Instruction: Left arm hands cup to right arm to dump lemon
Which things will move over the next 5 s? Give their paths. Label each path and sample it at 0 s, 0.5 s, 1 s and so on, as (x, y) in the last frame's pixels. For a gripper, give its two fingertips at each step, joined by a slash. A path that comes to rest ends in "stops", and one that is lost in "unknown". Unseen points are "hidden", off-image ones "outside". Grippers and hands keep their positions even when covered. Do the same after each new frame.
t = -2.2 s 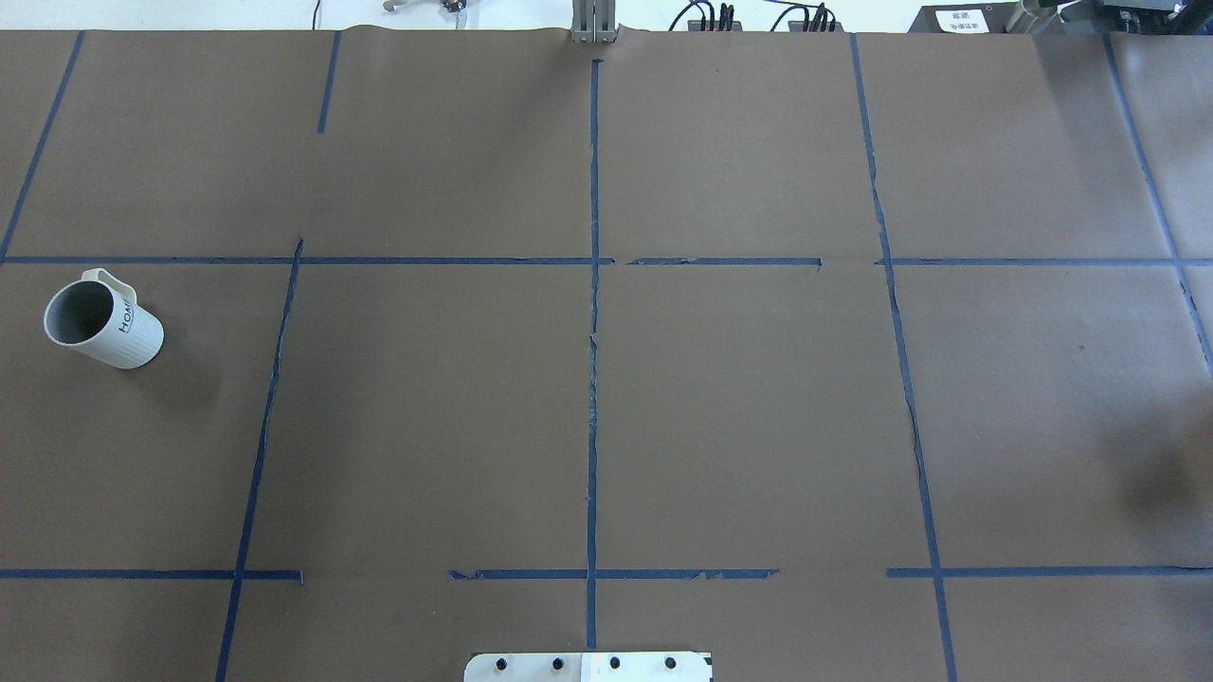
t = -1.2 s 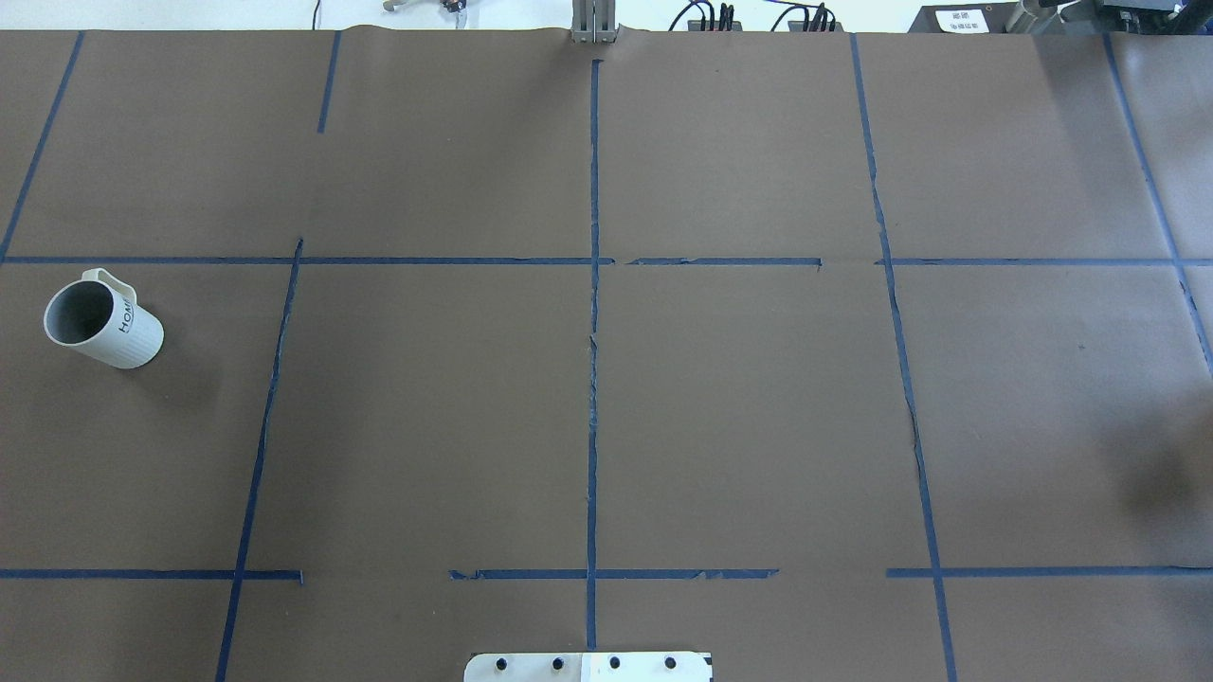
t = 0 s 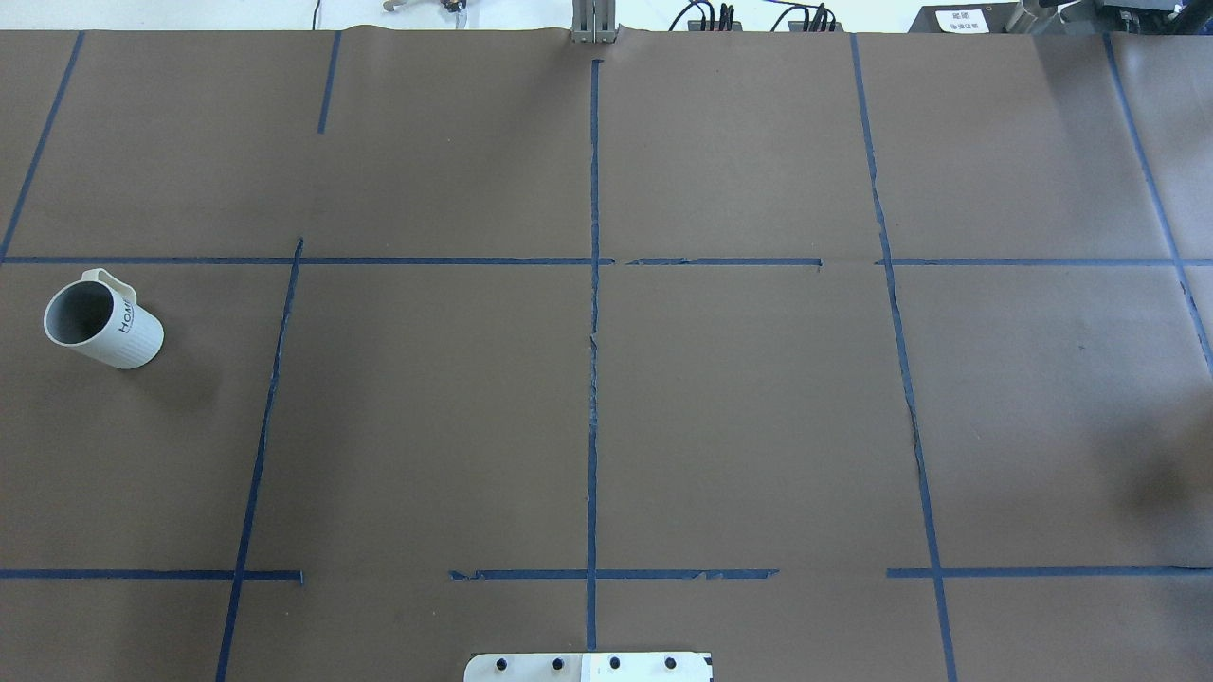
white mug: (106, 322) (106, 322) (106, 322) (106, 322) (108, 321) (174, 287) (325, 209) (475, 193) (575, 213) (602, 235) (612, 255)
robot's left gripper: outside outside outside/(34, 312) (15, 339)/(83, 339) (52, 338)/(85, 332) (135, 263)/(138, 263) (272, 200)/(276, 198) (429, 209)/(433, 207) (527, 227)/(531, 225) (555, 250)/(559, 248) (567, 275)/(572, 274)
robot's right gripper: outside outside outside (1210, 313)/outside (1185, 304)/outside (1014, 231)/(1083, 211) (786, 243)/(868, 210) (644, 293)/(731, 259) (589, 327)/(677, 289) (581, 327)/(666, 282) (583, 324)/(668, 279)

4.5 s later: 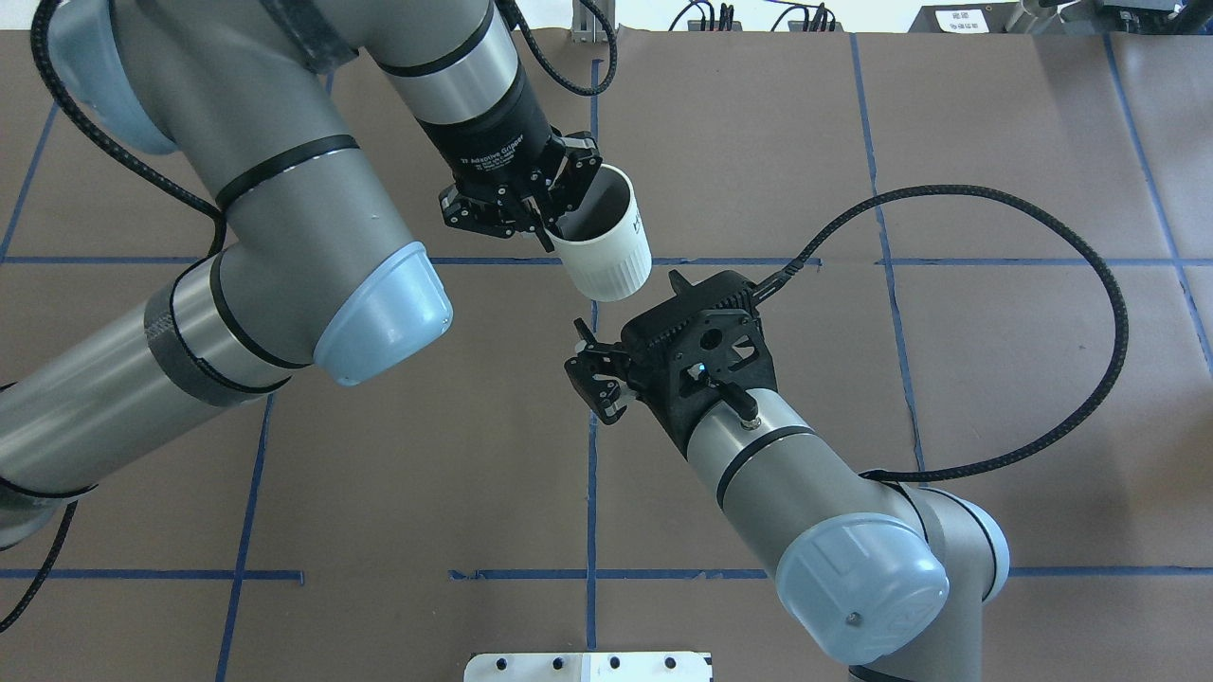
white mug: (601, 233) (611, 253) (622, 273) (627, 278) (632, 282) (636, 285) (725, 262) (894, 227) (1050, 212) (1177, 201) hidden
lemon: hidden hidden hidden hidden hidden (639, 305) (682, 294) hidden hidden hidden hidden
robot's left gripper: (552, 245)/(556, 243) (567, 274)/(571, 272) (573, 286)/(578, 284) (577, 293)/(582, 291) (582, 302)/(588, 300) (539, 266)/(604, 239) (457, 192)/(552, 143) (430, 202)/(523, 153) stops
robot's right gripper: (581, 327)/(667, 282) (582, 325)/(667, 280) (586, 319)/(671, 275) (586, 319)/(671, 275) (588, 320)/(665, 280) (591, 326)/(667, 286) (681, 296)/(760, 265) (832, 256)/(911, 240) (984, 240)/(1057, 230) (1161, 225)/outside outside

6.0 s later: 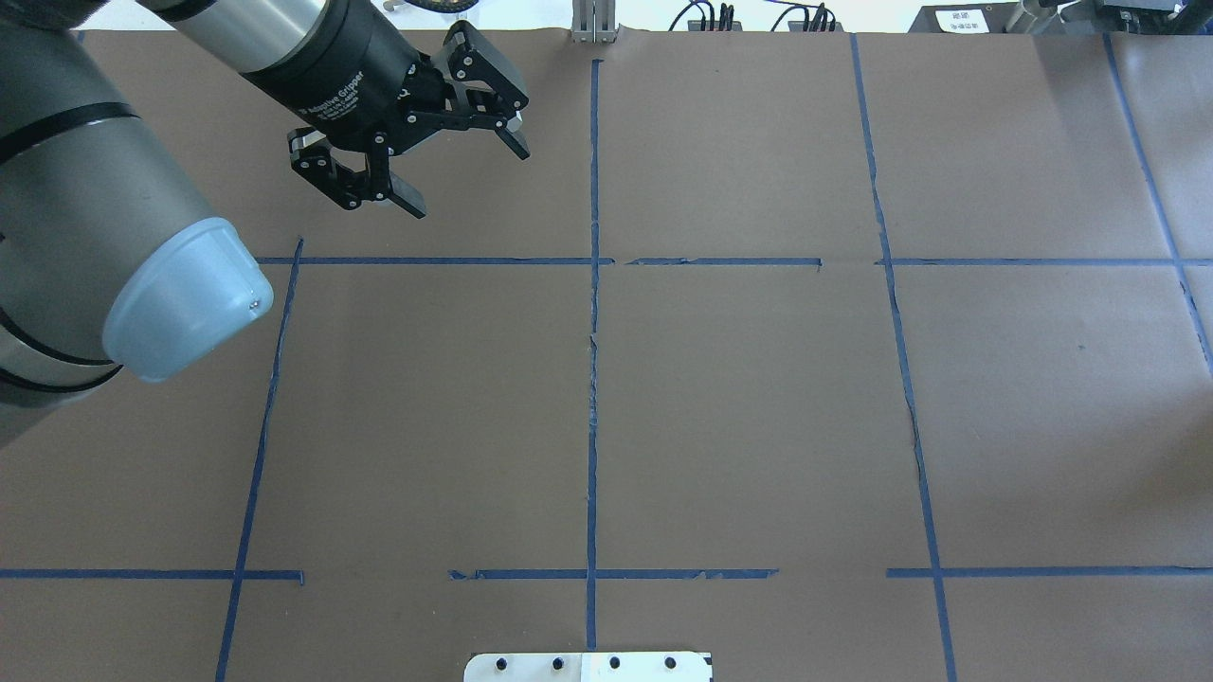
white mug: hidden hidden hidden hidden hidden (1202, 101) (1112, 92) (984, 96) (855, 100) (758, 118) (712, 161)
robot's left gripper: (426, 207)/(520, 154) (426, 207)/(520, 153) (426, 207)/(520, 153) (426, 207)/(520, 153) (423, 209)/(517, 156) (423, 211)/(516, 158) (428, 209)/(520, 157) (469, 178)/(561, 127) (516, 150)/(609, 98) (544, 137)/(638, 84) (571, 175)/(667, 124)
robot's right gripper: outside outside outside outside outside outside/(1191, 129) (1112, 33)/(1098, 112) (965, 32)/(998, 82) (763, 95)/(832, 112) (666, 174)/(750, 169) (653, 201)/(737, 185)

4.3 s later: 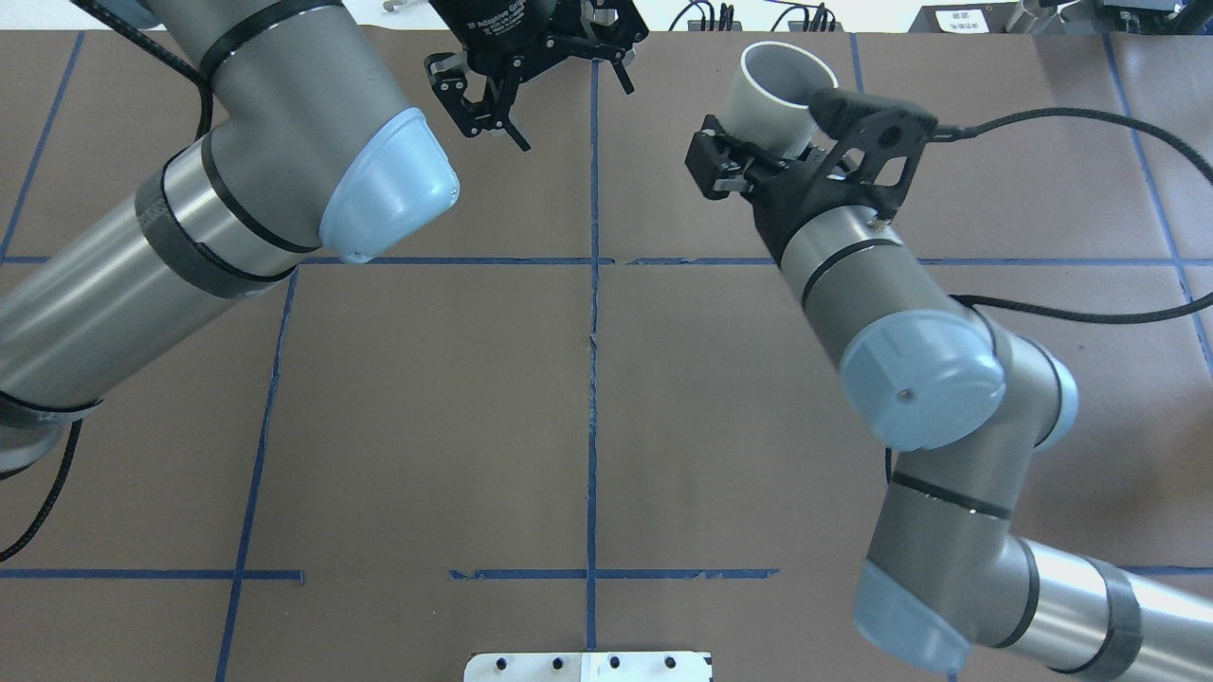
white mug: (775, 102) (729, 145) (693, 179) (684, 187) (678, 186) (674, 189) (634, 165) (474, 204) (272, 314) (150, 364) (107, 369)
robot's left gripper: (536, 139)/(630, 87) (556, 148)/(653, 95) (587, 206)/(680, 160) (592, 217)/(679, 174) (612, 216)/(661, 193) (626, 210)/(630, 208) (599, 177)/(604, 175) (415, 215)/(419, 213) (206, 327)/(210, 327) (94, 358)/(97, 359) (52, 363)/(55, 363)
robot's right gripper: (684, 150)/(764, 155) (655, 194)/(740, 180) (649, 211)/(733, 193) (641, 219)/(726, 200) (630, 216)/(716, 194) (625, 231)/(718, 206) (638, 295)/(725, 267) (689, 313)/(770, 282) (818, 285)/(897, 255) (960, 256)/(1039, 228) (1078, 251)/(1157, 224)

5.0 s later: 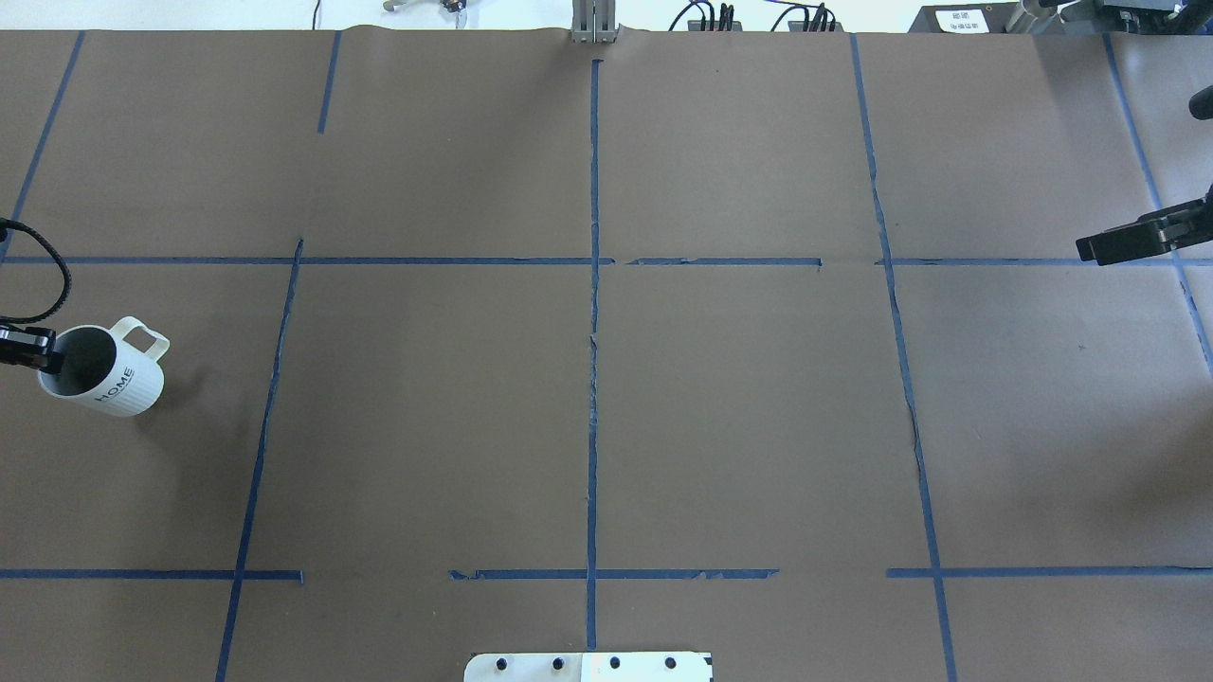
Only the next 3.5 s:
robot's left gripper: (51, 365)/(54, 366) (1, 367)/(36, 366) outside outside outside outside outside outside
robot's right gripper: (1081, 252)/(1160, 225) (1142, 291)/outside outside outside outside outside outside outside

